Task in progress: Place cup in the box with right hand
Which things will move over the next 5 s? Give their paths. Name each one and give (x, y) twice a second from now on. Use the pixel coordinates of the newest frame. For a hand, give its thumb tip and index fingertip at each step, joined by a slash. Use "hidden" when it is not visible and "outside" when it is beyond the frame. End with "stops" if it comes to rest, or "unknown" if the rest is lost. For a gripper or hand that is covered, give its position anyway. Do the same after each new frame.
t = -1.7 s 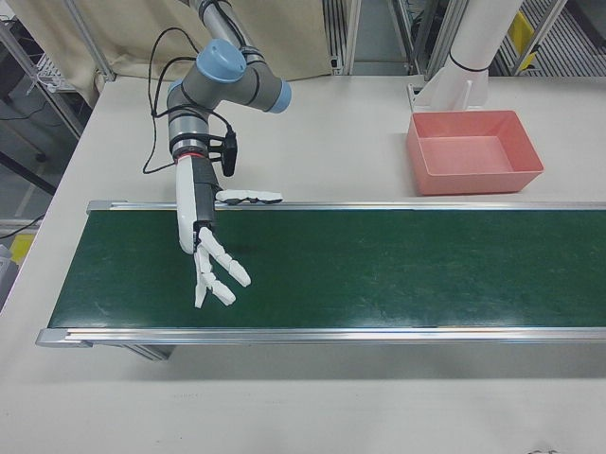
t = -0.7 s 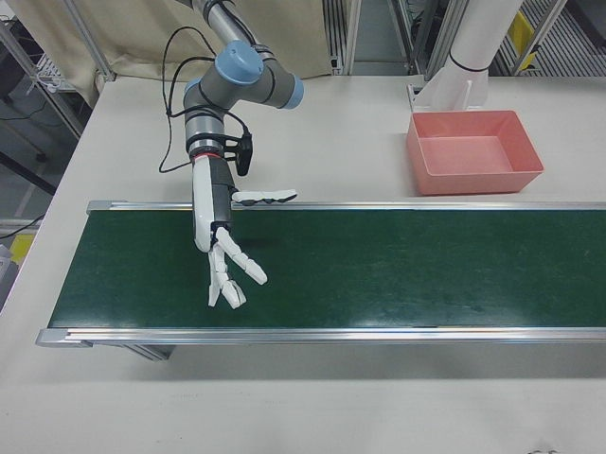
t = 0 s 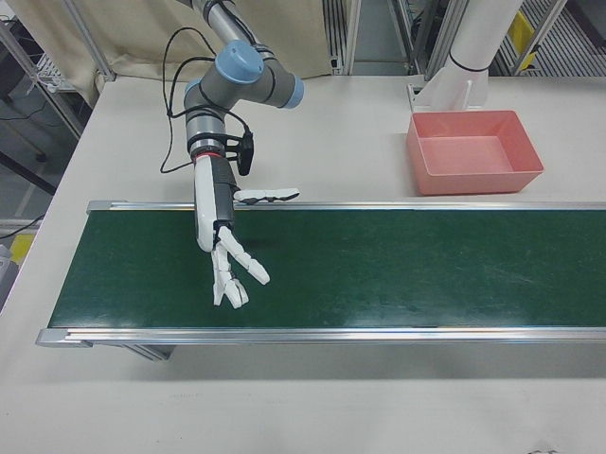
blue plastic cup: hidden hidden hidden hidden hidden (604, 257) (587, 253) (563, 249) (522, 249) (481, 249) (438, 249)
white robot hand: (298, 192)/(268, 281) (300, 192)/(270, 281) (301, 193)/(273, 281) (303, 194)/(276, 282) (305, 195)/(279, 285) (307, 197)/(283, 287) (315, 201)/(293, 288) (323, 205)/(303, 290) (328, 210)/(309, 294) (334, 214)/(317, 298) (342, 214)/(328, 296)

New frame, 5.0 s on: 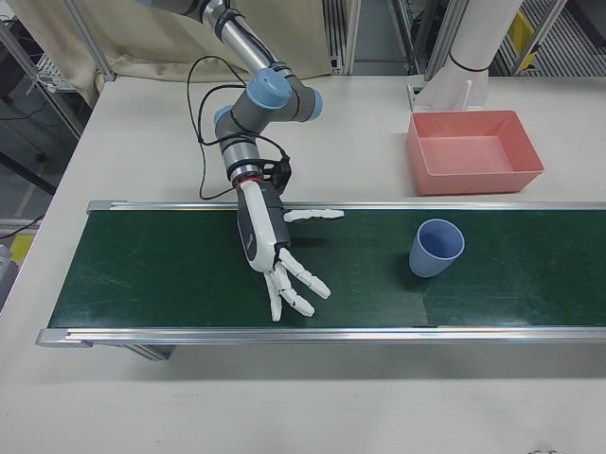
blue plastic cup: (437, 249) (393, 248) (349, 248) (333, 235) (380, 194) (427, 152) (457, 130) (458, 143) (458, 156) (477, 151) (490, 147)
white robot hand: (343, 214)/(329, 296) (345, 218)/(331, 295) (346, 223)/(333, 294) (360, 214)/(352, 279) (402, 174)/(405, 232) (443, 135)/(459, 185) (472, 106)/(497, 154) (480, 95)/(508, 149) (487, 85)/(519, 145) (485, 78)/(519, 146) (437, 99)/(459, 181)

